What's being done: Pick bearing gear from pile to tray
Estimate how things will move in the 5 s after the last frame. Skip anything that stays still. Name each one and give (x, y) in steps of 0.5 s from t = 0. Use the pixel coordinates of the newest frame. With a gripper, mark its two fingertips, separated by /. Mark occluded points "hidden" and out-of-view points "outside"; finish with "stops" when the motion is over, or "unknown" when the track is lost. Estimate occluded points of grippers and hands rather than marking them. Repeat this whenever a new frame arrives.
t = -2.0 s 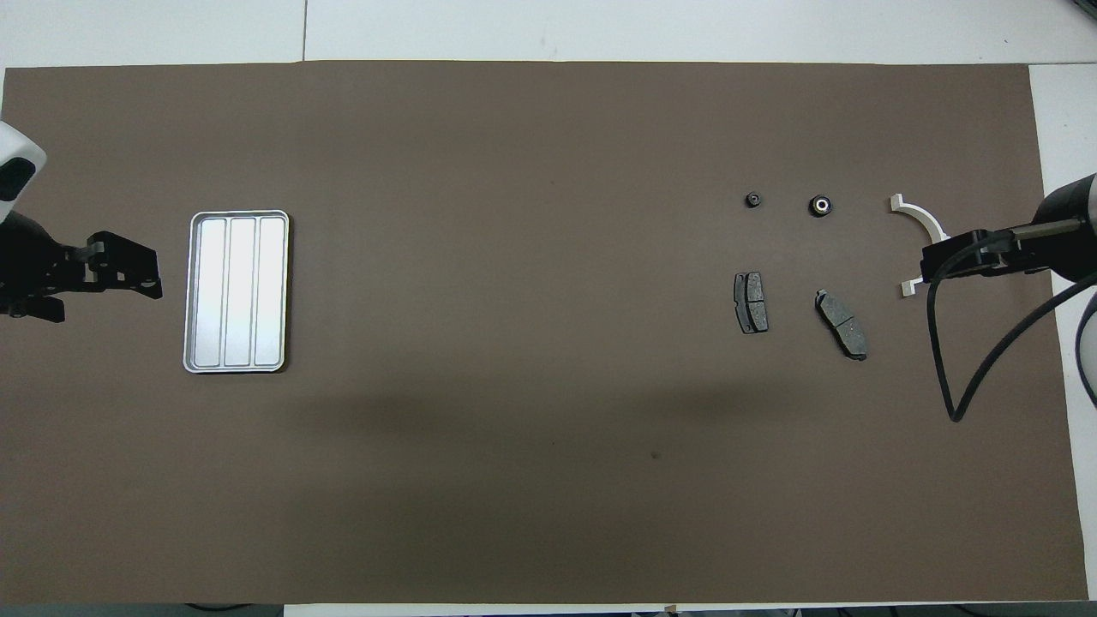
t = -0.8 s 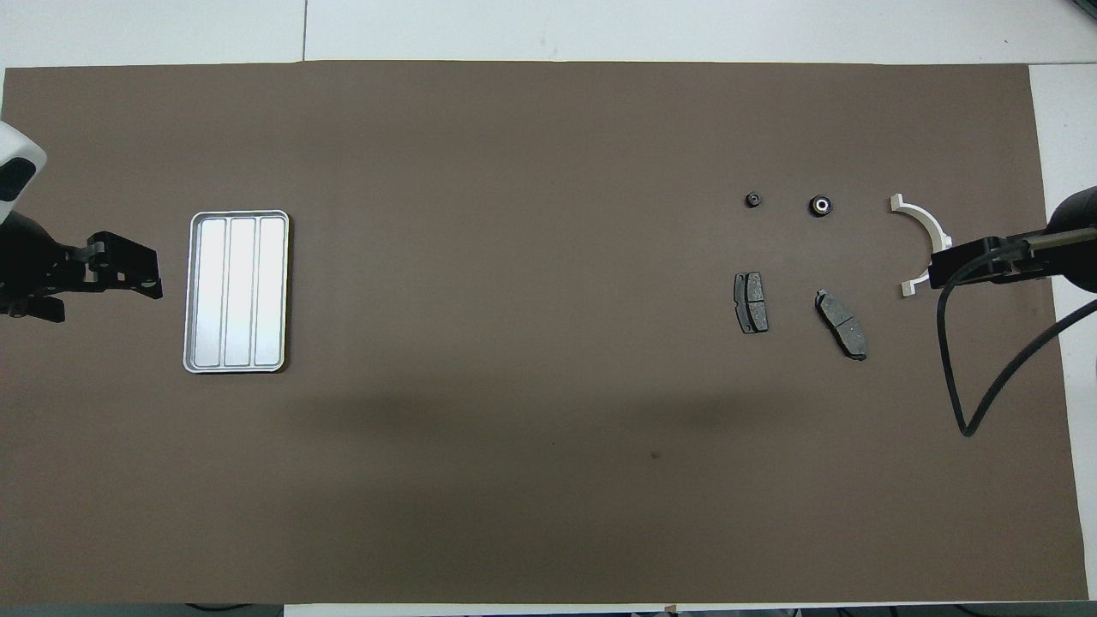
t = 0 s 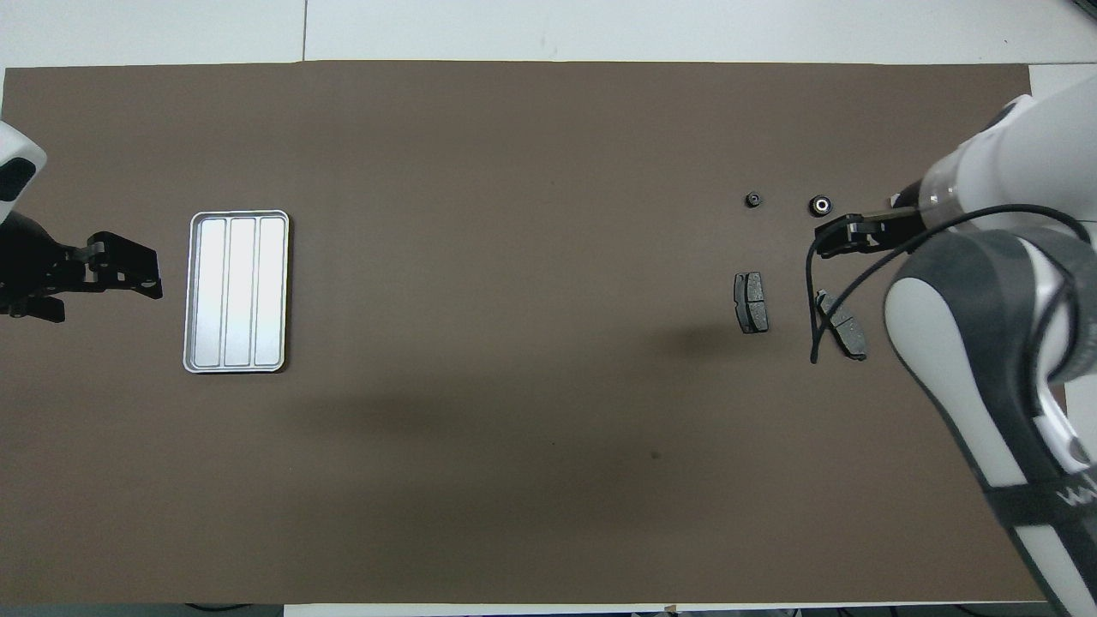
robot's right gripper: (905, 244)/(826, 248) (824, 221)/(760, 221) (789, 212)/(731, 206) (776, 207)/(724, 200) (777, 201)/(726, 194) (771, 196)/(731, 190) (761, 194)/(747, 192) (761, 194)/(747, 192) (795, 192)/(778, 190) (652, 243)/(634, 235) (517, 301)/(503, 290)

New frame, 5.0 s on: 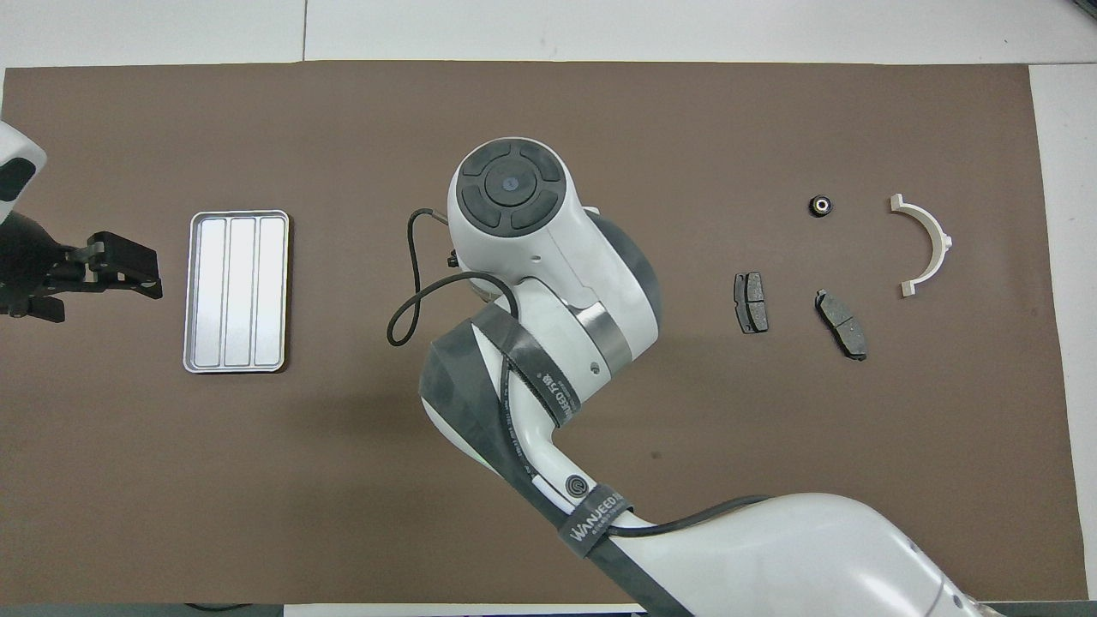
robot's left gripper: (150, 287)/(58, 310) (150, 287)/(58, 310) (150, 287)/(58, 310) (150, 287)/(58, 310) (150, 287)/(58, 310) (173, 291)/(79, 310) (293, 275)/(213, 302) (468, 294)/(405, 318) (500, 324)/(465, 340) (506, 326)/(478, 340) (497, 327)/(484, 334)
robot's right gripper: (517, 302)/(502, 291) (497, 323)/(484, 314) (502, 327)/(491, 319) (528, 328)/(497, 304) (734, 221)/(660, 202) (898, 182)/(824, 184) (882, 204)/(818, 200) (860, 202)/(800, 195) (853, 202)/(794, 194) (838, 203)/(799, 197) (833, 204)/(811, 200)

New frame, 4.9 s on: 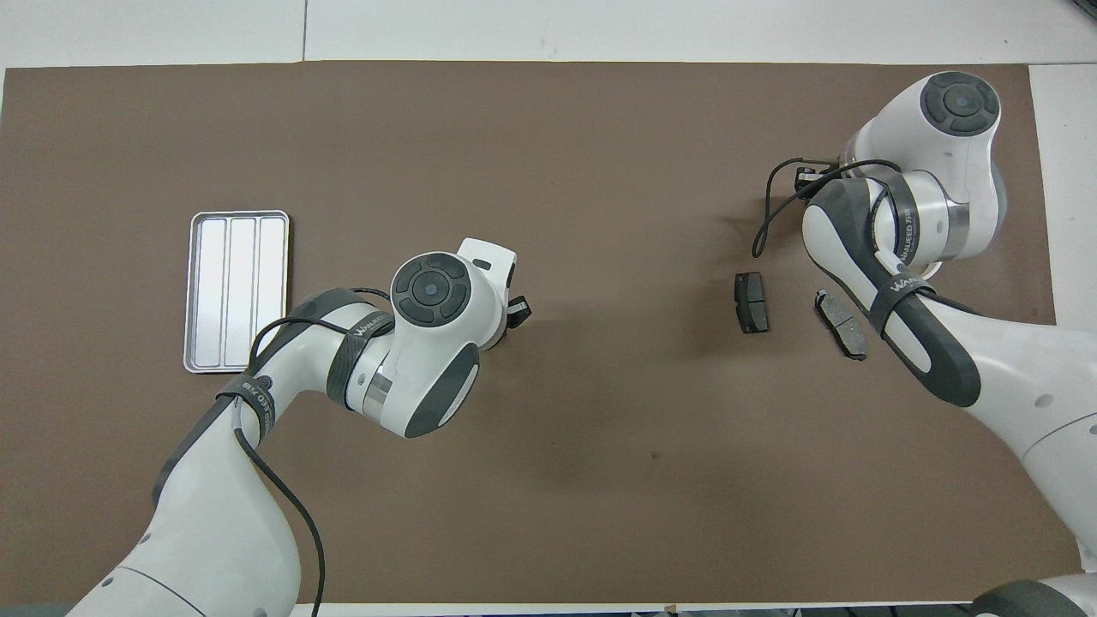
robot's left gripper: (497, 327)/(484, 334) (447, 310)/(432, 316) (246, 309)/(229, 311) (228, 329)/(213, 331) (236, 335)/(221, 337) (245, 334)/(222, 338) (208, 303)/(137, 315) (316, 278)/(244, 299) (467, 280)/(409, 308) (514, 294)/(463, 321) (506, 289)/(459, 315)
robot's right gripper: (833, 204)/(811, 200) (848, 212)/(824, 208) (852, 209)/(823, 207) (650, 257)/(623, 244) (518, 306)/(497, 290) (500, 307)/(482, 293) (513, 307)/(478, 280) (612, 243)/(558, 211) (717, 206)/(654, 189) (815, 173)/(745, 173) (947, 184)/(865, 192)

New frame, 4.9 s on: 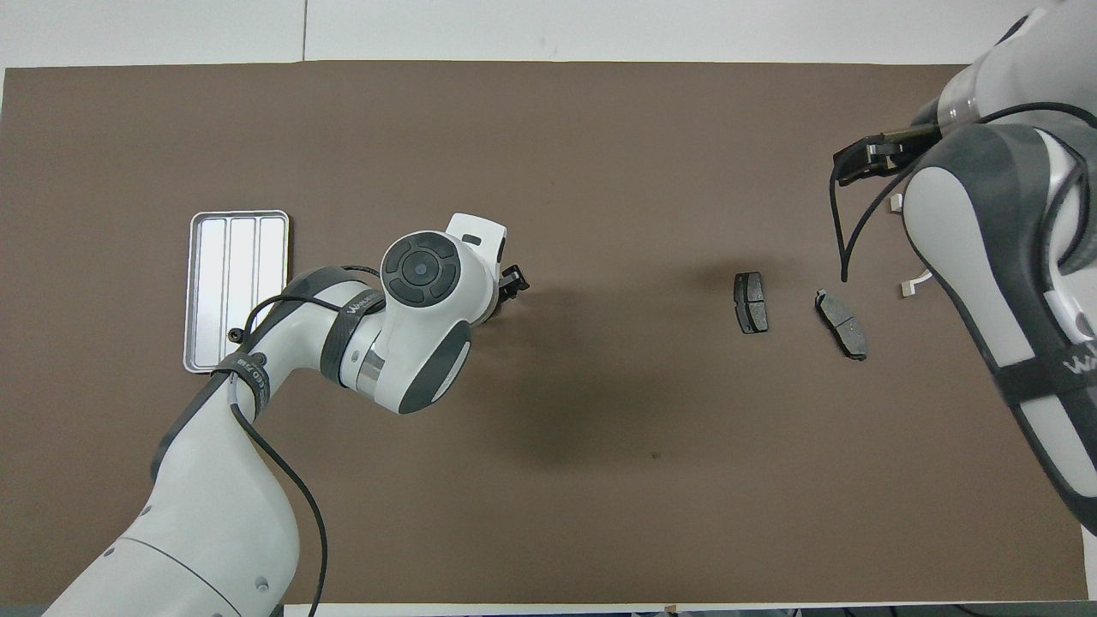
robot's left gripper: (507, 290)/(460, 315) (504, 291)/(463, 314) (502, 293)/(461, 316) (497, 294)/(464, 313) (491, 303)/(472, 314) (423, 275)/(403, 286) (251, 256)/(227, 263) (232, 269)/(210, 273) (247, 271)/(226, 276) (255, 273)/(220, 281) (199, 272)/(128, 289)
robot's right gripper: (920, 168)/(843, 176) (1025, 241)/(927, 249) (1051, 273)/(951, 278) stops

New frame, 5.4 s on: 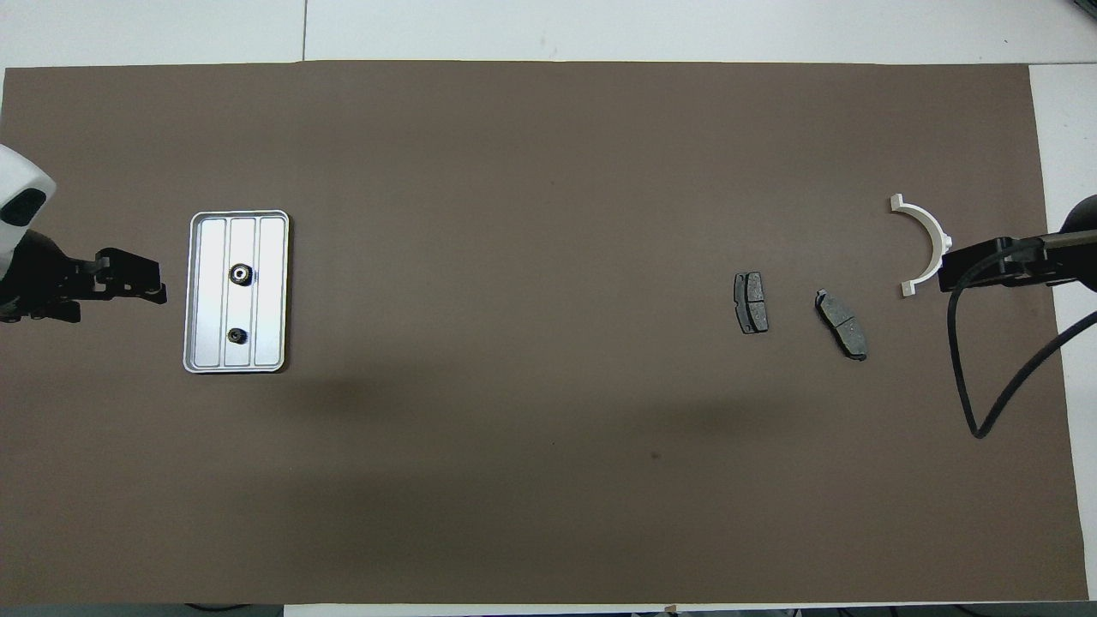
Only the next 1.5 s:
robot's left gripper: (154, 293)/(72, 312) (149, 299)/(65, 315) (120, 272)/(30, 287) (128, 275)/(38, 288)

